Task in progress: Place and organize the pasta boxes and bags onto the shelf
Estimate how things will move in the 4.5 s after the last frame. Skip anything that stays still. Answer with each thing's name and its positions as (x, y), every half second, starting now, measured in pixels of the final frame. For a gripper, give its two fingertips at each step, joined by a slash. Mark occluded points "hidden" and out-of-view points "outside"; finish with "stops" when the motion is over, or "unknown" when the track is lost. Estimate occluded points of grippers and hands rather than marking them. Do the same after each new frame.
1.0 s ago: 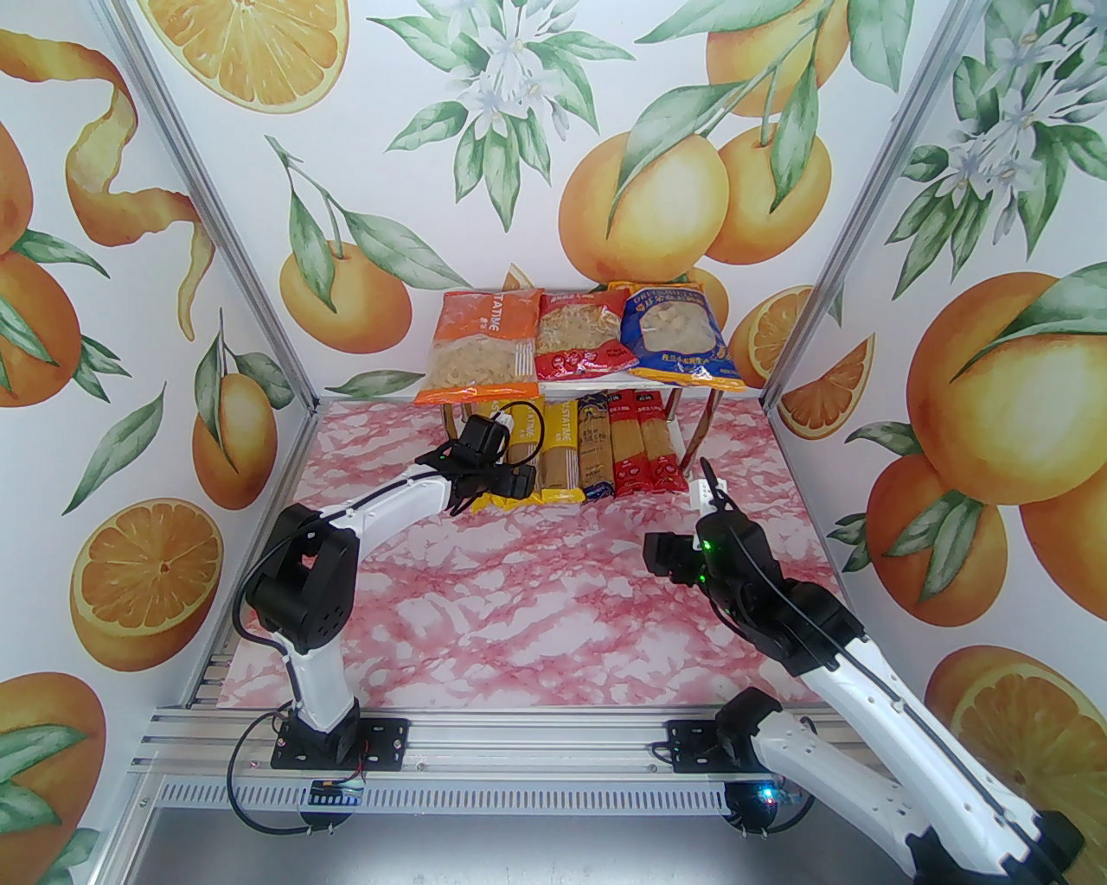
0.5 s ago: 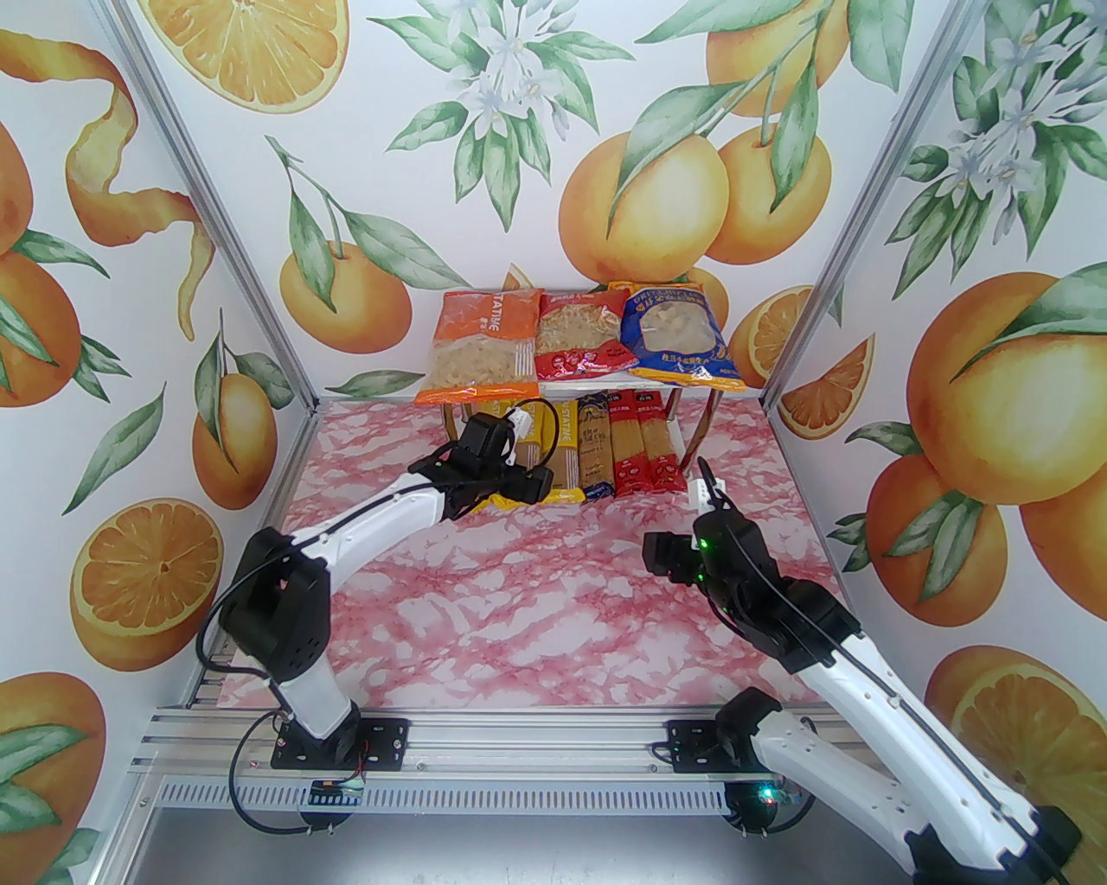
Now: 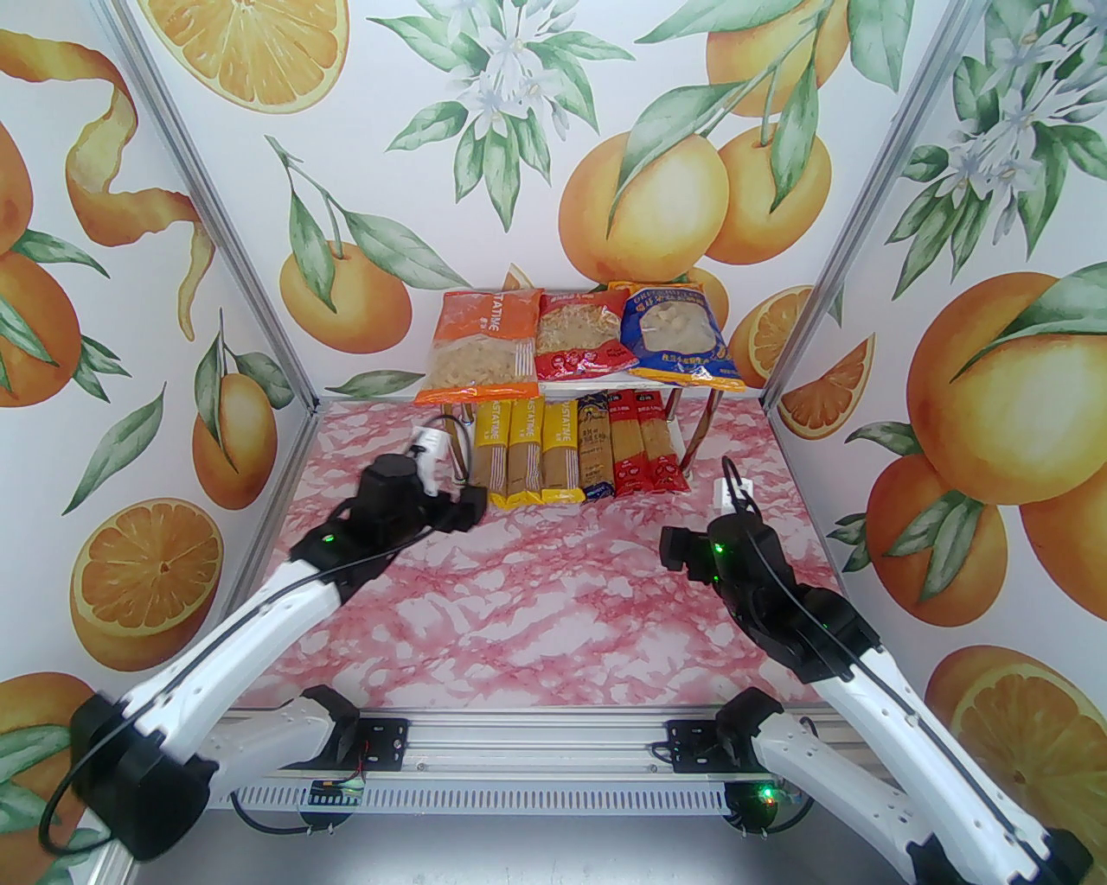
left gripper: (424, 429)/(446, 434) (385, 451)/(405, 453) (365, 463)/(384, 464) (372, 470)/(391, 472) (373, 481)/(394, 483) (372, 474)/(393, 475) stops
right gripper: (720, 481)/(749, 479) (730, 478)/(761, 478) (744, 481)/(776, 481) (760, 492)/(790, 495) (763, 500)/(792, 506) (752, 496)/(777, 504) (734, 492)/(757, 499) (720, 484)/(741, 488) (718, 475)/(740, 479) (718, 475)/(739, 479)

